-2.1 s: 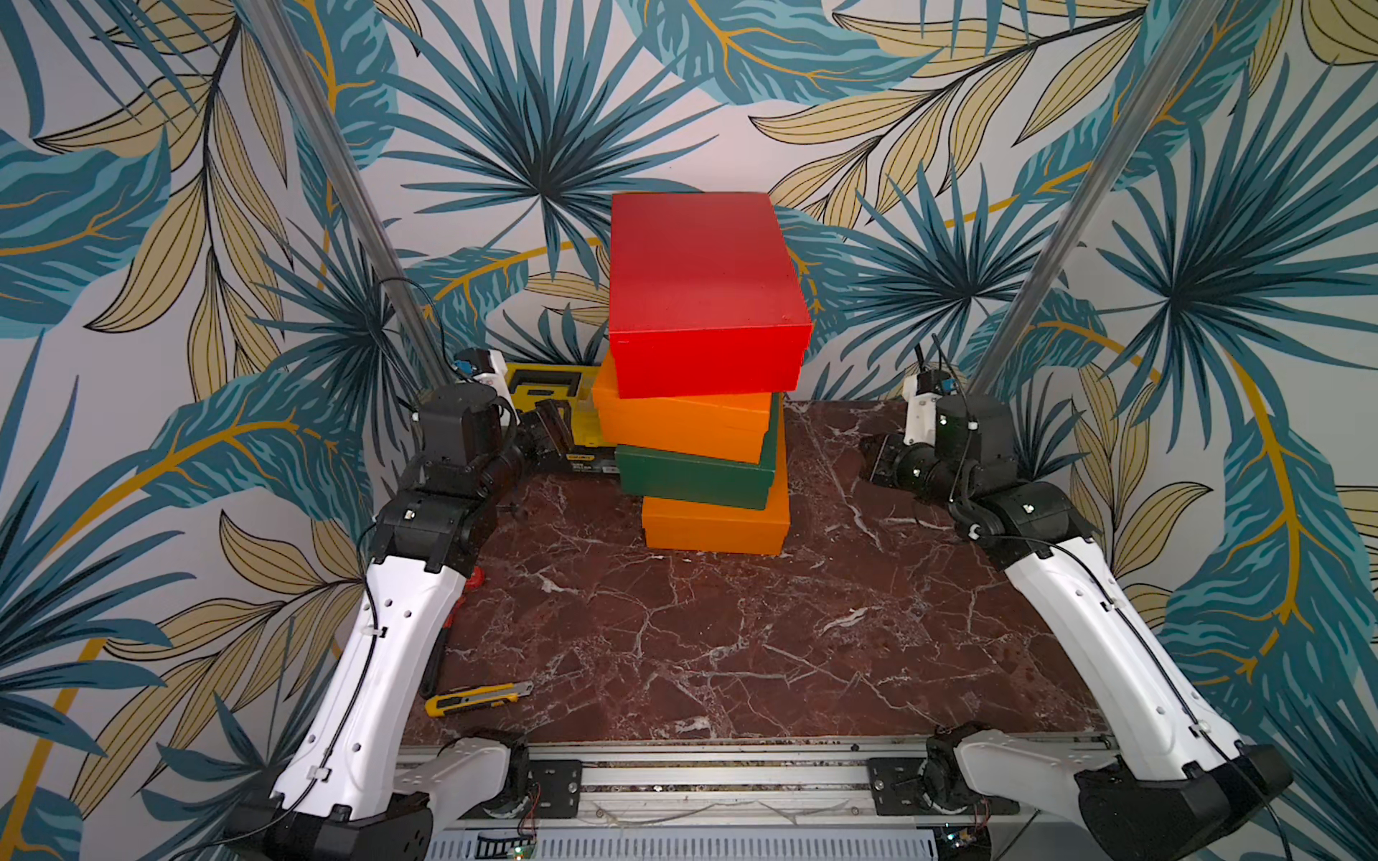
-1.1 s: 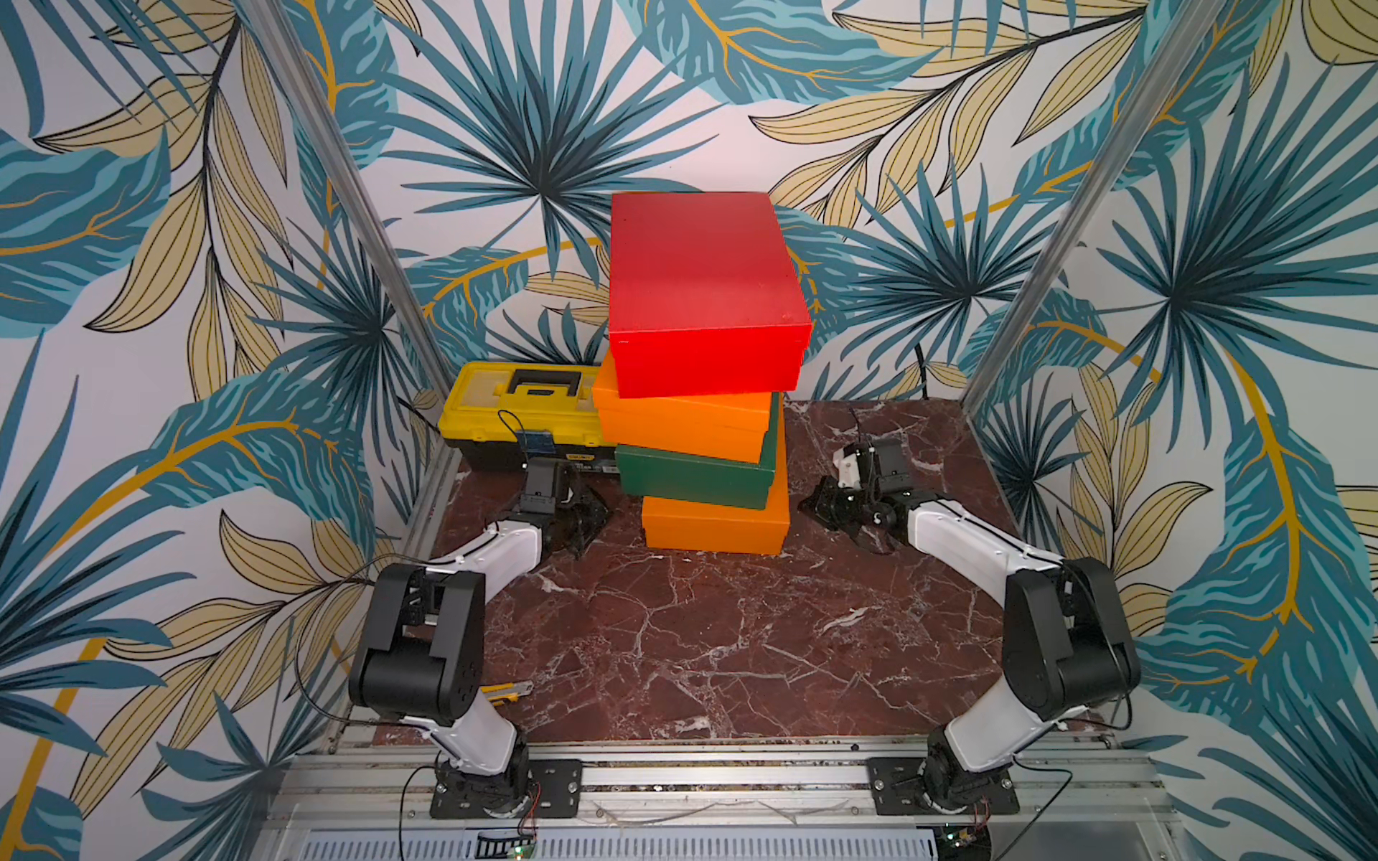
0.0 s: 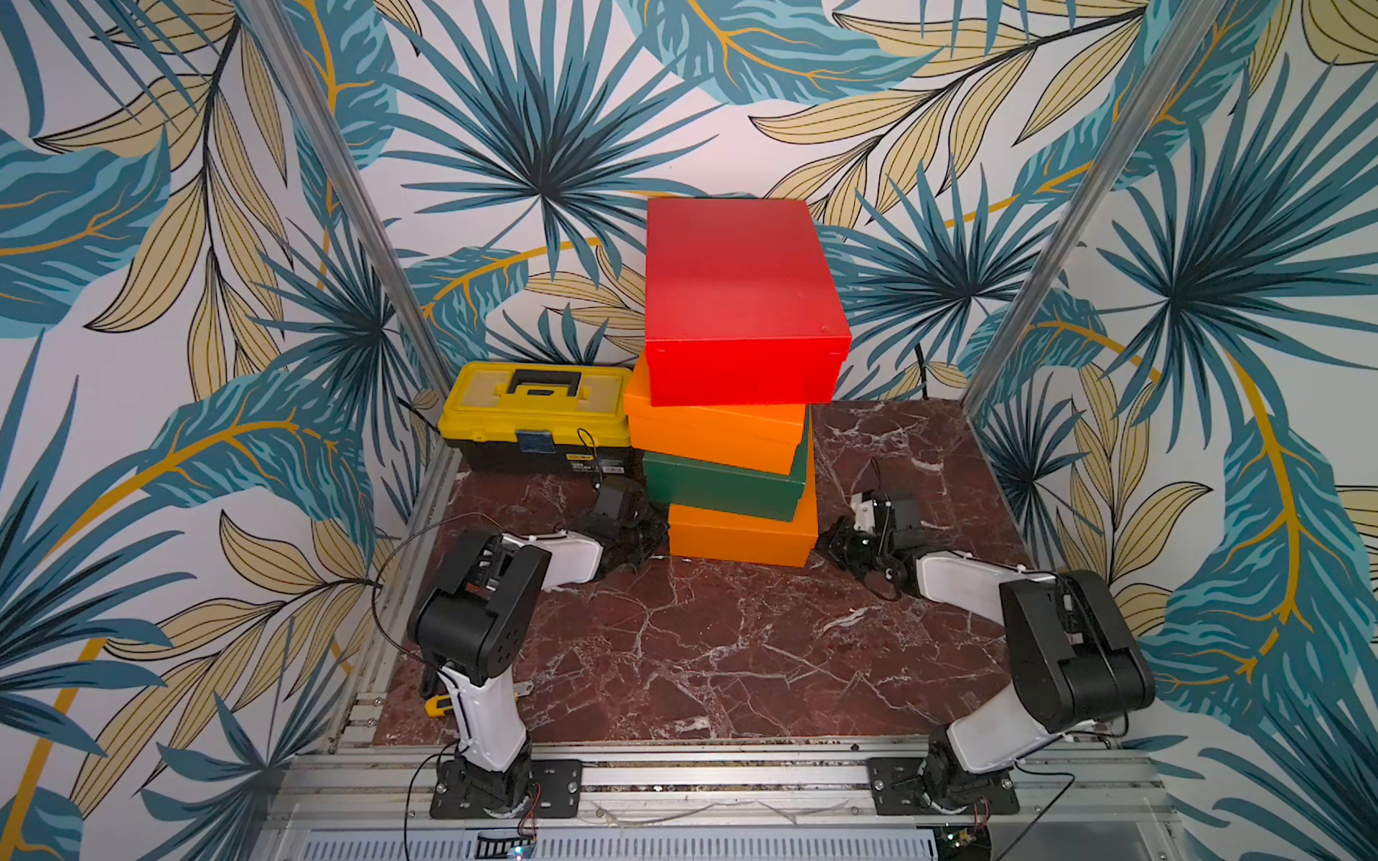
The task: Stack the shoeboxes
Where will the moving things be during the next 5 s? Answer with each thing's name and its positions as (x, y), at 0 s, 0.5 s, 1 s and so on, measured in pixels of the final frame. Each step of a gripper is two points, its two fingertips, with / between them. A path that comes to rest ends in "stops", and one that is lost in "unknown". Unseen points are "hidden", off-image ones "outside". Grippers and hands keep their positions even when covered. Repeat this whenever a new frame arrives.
red shoebox: (736, 299) (771, 325) (779, 336) (783, 337) (793, 342) (804, 352) stops
orange shoebox: (723, 383) (752, 414) (762, 424) (766, 424) (775, 428) (785, 436) stops
green shoebox: (730, 441) (758, 471) (769, 480) (773, 480) (781, 484) stops
orange shoebox: (743, 491) (771, 520) stops
robot's left gripper: (669, 530)/(671, 527) (691, 567)/(694, 564) (660, 536)/(664, 532) (685, 501)/(688, 497) (701, 509)/(705, 504) (701, 525)/(706, 520) stops
robot's right gripper: (809, 542)/(809, 542) (845, 581)/(846, 582) (876, 549)/(877, 550) (853, 524)/(854, 524) (867, 534)/(868, 535) (871, 544)/(872, 545) (870, 544)/(871, 545) (870, 540)/(871, 541) stops

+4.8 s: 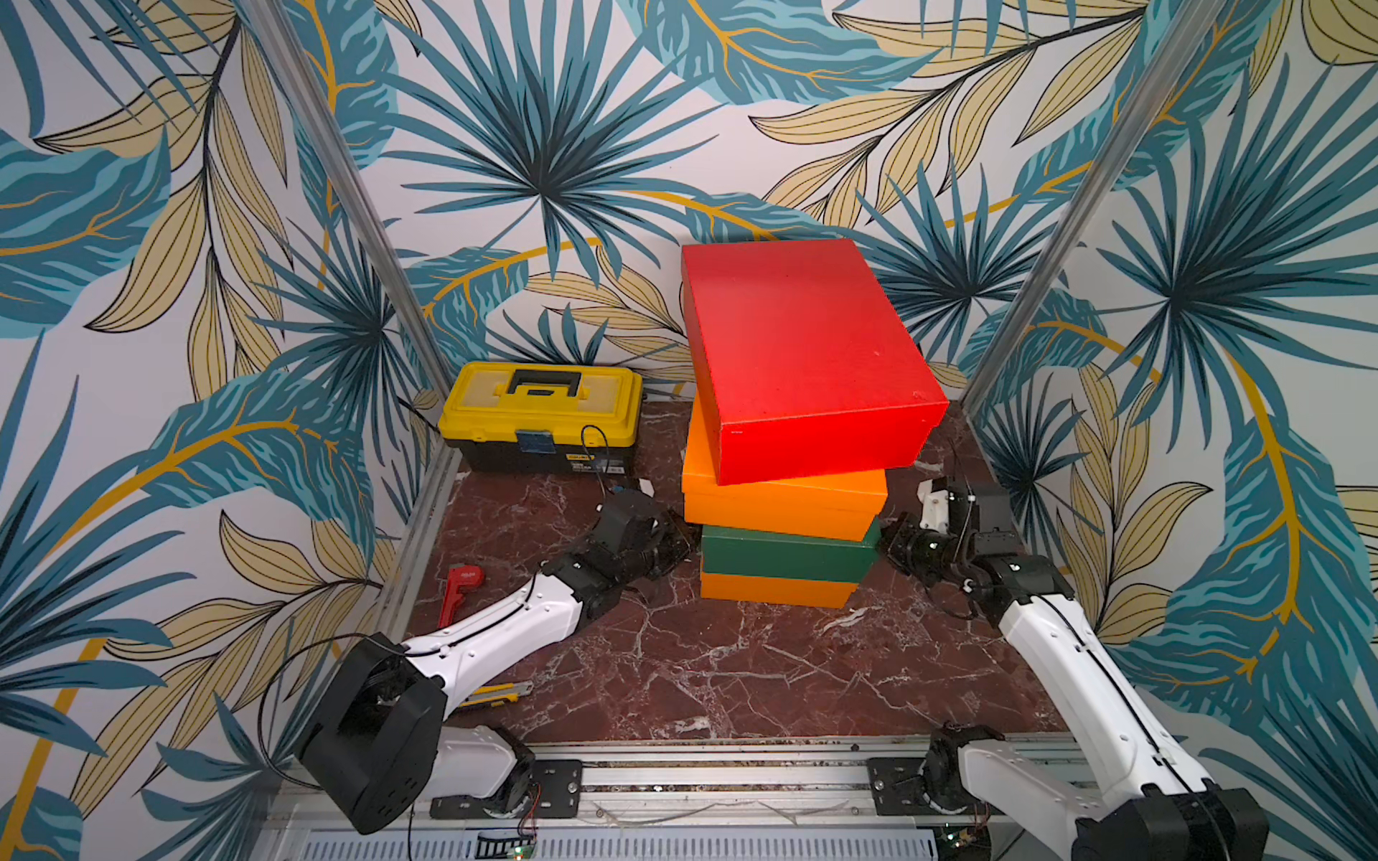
robot's left gripper: (699, 533)/(704, 528) (699, 526)/(705, 520) (694, 530)/(702, 522) (695, 528)/(703, 520) (649, 515)/(658, 506) (651, 498)/(661, 489) (676, 476)/(686, 468) (692, 478)/(703, 471) stops
robot's right gripper: (868, 537)/(868, 538) (867, 531)/(868, 532) (871, 531)/(872, 531) (882, 519)/(883, 520) (883, 519)/(884, 519) (885, 511)/(886, 512) (875, 482)/(876, 483) (888, 482)/(888, 483) stops

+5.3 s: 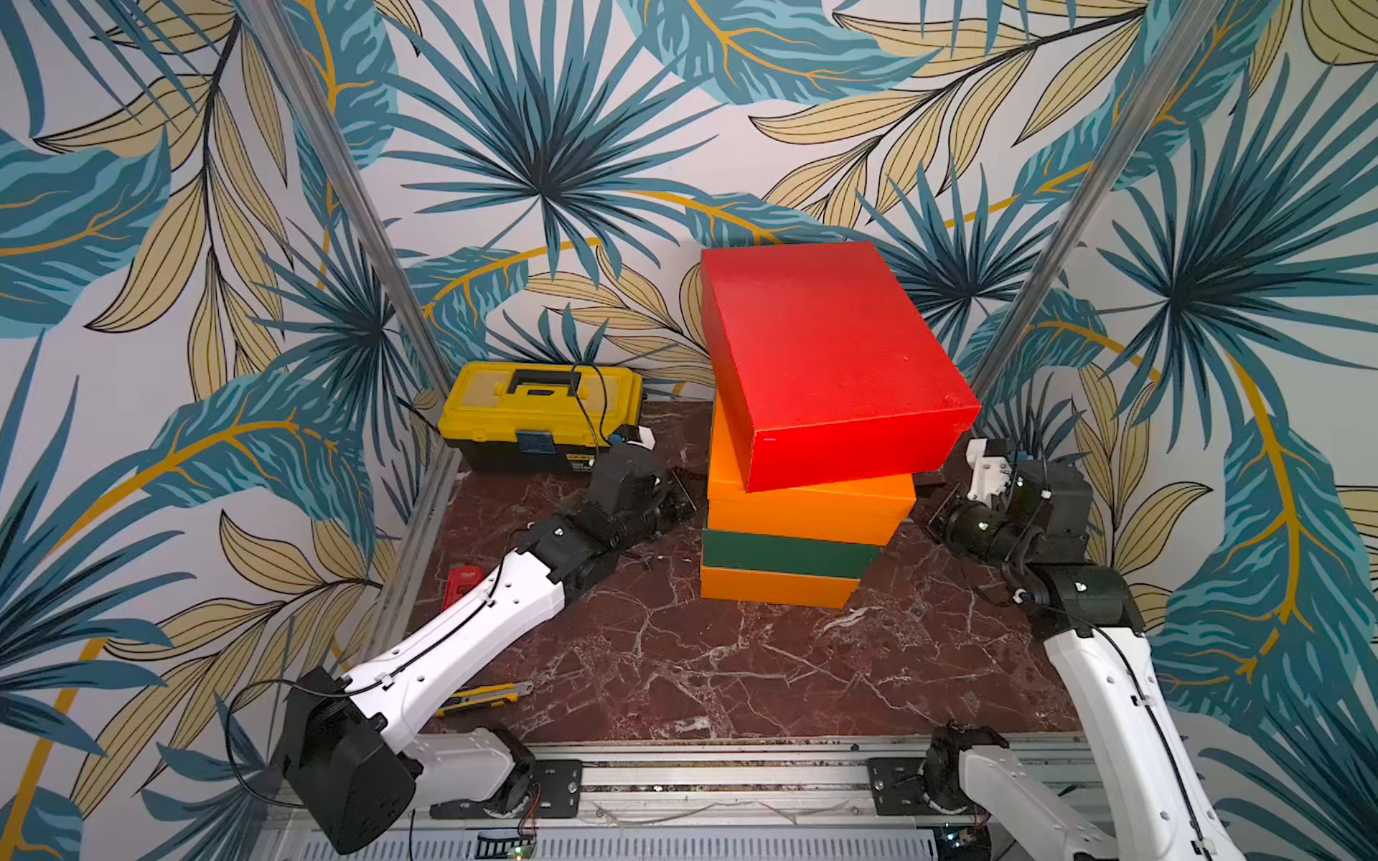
robot's left gripper: (697, 489)/(709, 481) (694, 488)/(706, 479) (694, 487)/(706, 479) (681, 480)/(693, 472) (678, 470)/(691, 462) (699, 423)/(713, 415) (710, 413)/(725, 405) (699, 411)/(715, 402) (697, 412)/(713, 403) (701, 422)/(716, 413) (702, 427)/(718, 419)
robot's right gripper: (897, 490)/(898, 491) (891, 487)/(891, 488) (896, 488)/(897, 489) (894, 489)/(895, 489) (895, 491)/(896, 492) (946, 436)/(947, 437) (939, 443)/(940, 444) (924, 458)/(925, 459) (918, 453)/(919, 453) (922, 446)/(923, 447) (921, 439)/(921, 440)

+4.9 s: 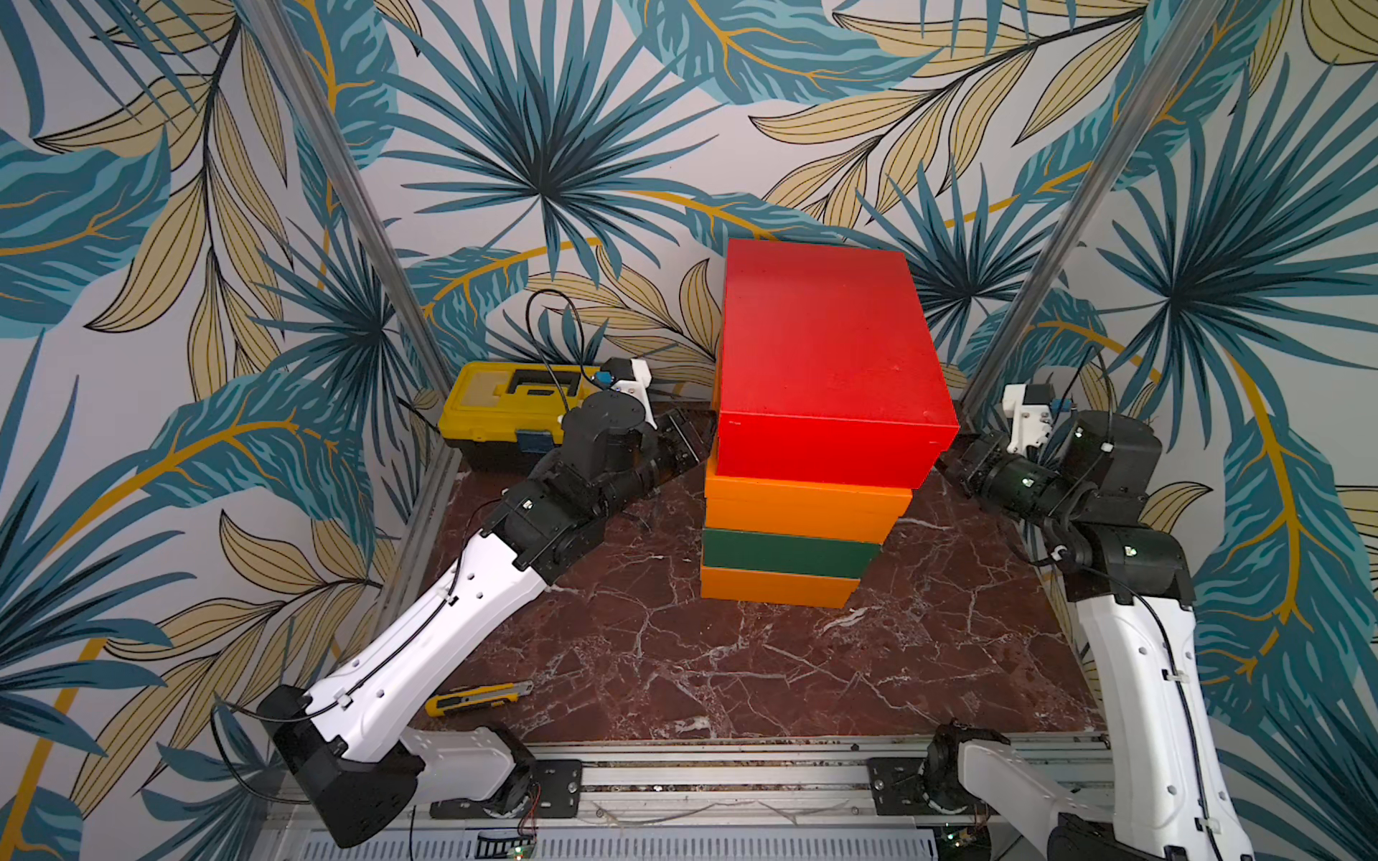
robot's left gripper: (702, 427)/(718, 418) (698, 431)/(713, 423) (691, 435)/(707, 427) (693, 435)/(710, 426) (693, 432)/(710, 423) (642, 421)/(659, 410) (543, 444)/(603, 419) (517, 476)/(575, 458) (475, 494)/(532, 467) (472, 524)/(529, 504) (503, 518)/(557, 514)
robot's right gripper: (921, 440)/(921, 441) (925, 444)/(925, 445) (918, 445)/(918, 445) (915, 439)/(916, 440) (915, 433)/(916, 434) (941, 438)/(942, 439) (951, 468)/(1002, 497) (917, 524)/(976, 546) (902, 539)/(959, 557) (905, 513)/(962, 529) (897, 508)/(952, 523)

